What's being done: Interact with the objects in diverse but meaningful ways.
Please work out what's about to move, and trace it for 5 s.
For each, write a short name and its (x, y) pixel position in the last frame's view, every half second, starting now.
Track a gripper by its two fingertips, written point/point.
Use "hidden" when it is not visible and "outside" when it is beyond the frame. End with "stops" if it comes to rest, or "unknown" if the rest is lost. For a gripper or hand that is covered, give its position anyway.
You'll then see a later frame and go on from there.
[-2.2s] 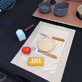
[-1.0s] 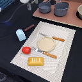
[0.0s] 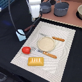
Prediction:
brown toy sausage: (29, 28) (29, 28) (29, 28) (29, 28) (30, 27) (35, 23) (41, 23) (44, 26) (45, 28) stops
gripper: (32, 18)/(30, 11) (33, 22)/(29, 15) (31, 26)/(27, 19) (29, 29)/(26, 23) (29, 27)/(28, 25) (34, 21)/(33, 20) (40, 21)/(39, 20) (44, 25)/(43, 24) (43, 27)/(42, 26) (45, 25)/(42, 21) (40, 25)/(35, 19)

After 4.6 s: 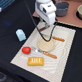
light blue milk carton: (21, 35) (21, 35) (21, 35) (21, 35) (21, 35) (21, 35) (23, 33) (27, 30) (35, 26) (43, 26) (51, 26)
gripper: (45, 24)/(41, 19) (38, 26)/(34, 20) (29, 31)/(26, 23) (24, 31)/(22, 23) (22, 33)/(20, 25) (21, 35)/(20, 27) (21, 34)/(20, 29) (24, 31)/(23, 26) (36, 22)/(34, 18) (46, 21)/(42, 17) (53, 23)/(49, 19)

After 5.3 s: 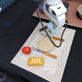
gripper: (54, 25)/(50, 21) (54, 25)/(50, 21) (60, 16)/(53, 11) (56, 18)/(49, 11) (49, 26)/(44, 18) (39, 36)/(39, 26) (31, 43)/(36, 34) (21, 52)/(29, 42) (22, 52)/(29, 42) (22, 52)/(29, 42) (23, 54)/(29, 44)

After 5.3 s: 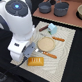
red toy tomato: hidden hidden hidden (39, 37) (44, 36) (45, 40) (46, 43) (47, 43) (49, 42) (49, 41) (49, 40)
gripper: (24, 52)/(28, 45) (25, 52)/(28, 46) (27, 50)/(31, 44) (39, 37)/(41, 31) (44, 35)/(46, 29) (44, 40)/(46, 35) (47, 42)/(49, 36) (47, 41)/(50, 31) (41, 45)/(45, 34) (39, 50)/(42, 38) (37, 56)/(38, 43)

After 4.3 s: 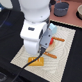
red toy tomato: (49, 41) (49, 40) (49, 40) (49, 43) (48, 43) (49, 41) (50, 40) (50, 40) stops
yellow toy bread loaf: (36, 61) (36, 61) (36, 61) hidden (36, 61) hidden hidden (28, 42) (27, 40) (25, 38) (24, 37)
gripper: (38, 48)/(43, 37) (39, 53)/(39, 41) (35, 60)/(36, 48) (33, 65)/(35, 52) (33, 66)/(35, 56) (34, 60)/(35, 52) (31, 50)/(31, 43) (28, 43)/(28, 36) (26, 40)/(26, 34) (24, 39)/(24, 33) (21, 34)/(21, 29)

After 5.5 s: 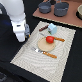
brown toy sausage: (44, 28) (44, 28) (44, 28) (44, 28) (44, 28) (44, 28) (44, 28) (44, 26) (44, 23) (42, 18) (42, 16)
red toy tomato: (50, 39) (50, 39) (50, 39) (50, 39) (50, 39) (51, 40) (51, 40) (51, 41) (51, 41) (51, 42) (50, 43)
gripper: (22, 35)/(21, 30) (22, 34)/(21, 28) (29, 20)/(24, 15) (37, 21)/(31, 16) (41, 25)/(36, 19) (42, 27)/(38, 21) (43, 28)/(40, 23) (43, 27)/(43, 26) (42, 19)/(41, 18) (42, 12)/(41, 11) (40, 17)/(39, 16)

